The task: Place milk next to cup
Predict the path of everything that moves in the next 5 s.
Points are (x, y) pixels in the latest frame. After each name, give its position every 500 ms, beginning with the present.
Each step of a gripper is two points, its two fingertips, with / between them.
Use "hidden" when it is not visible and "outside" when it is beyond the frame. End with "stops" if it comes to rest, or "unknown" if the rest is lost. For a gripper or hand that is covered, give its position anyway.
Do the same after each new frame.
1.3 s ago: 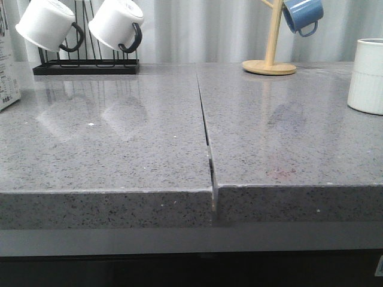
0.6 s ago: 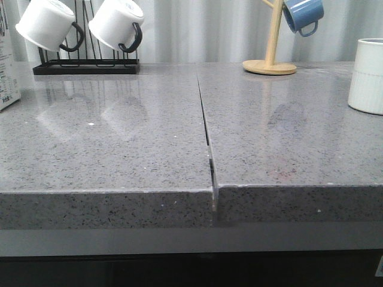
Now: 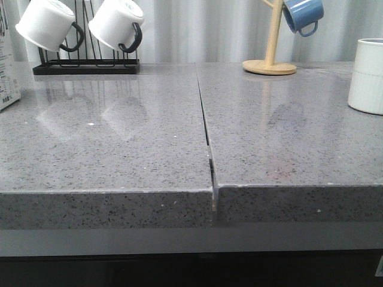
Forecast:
white HOME mug: (372, 77) (372, 77) (372, 77) (373, 77) (374, 77) (376, 74) (354, 58) (287, 47) (220, 68) (209, 76) (206, 78)
robot's right gripper: outside outside outside outside outside outside outside (309, 54)/(312, 54) (247, 85)/(250, 85) (236, 90)/(246, 89) (246, 70)/(260, 70)

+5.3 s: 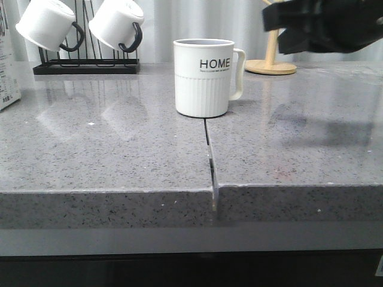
blue and white milk carton: (4, 60) (4, 60) (4, 60) (4, 60) (4, 60) (4, 60) (4, 60) (4, 60) (4, 60) (3, 59) (22, 55)
robot's left gripper: outside outside outside outside outside outside outside outside outside/(1, 36) outside/(11, 43) outside/(27, 27)
robot's right gripper: (281, 43)/(281, 43) outside outside outside stops

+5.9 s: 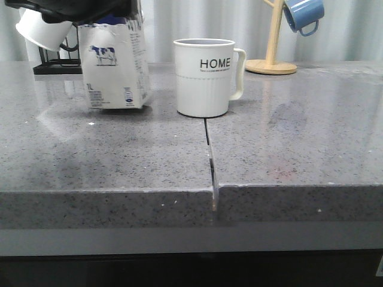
blue and white milk carton: (113, 50) (126, 53) (128, 54) (131, 56) stops
robot's left gripper: (129, 39)/(160, 33) (140, 44)/(173, 36) (136, 48)/(184, 37) (107, 35)/(160, 22) (51, 5)/(83, 0) outside outside outside outside outside outside

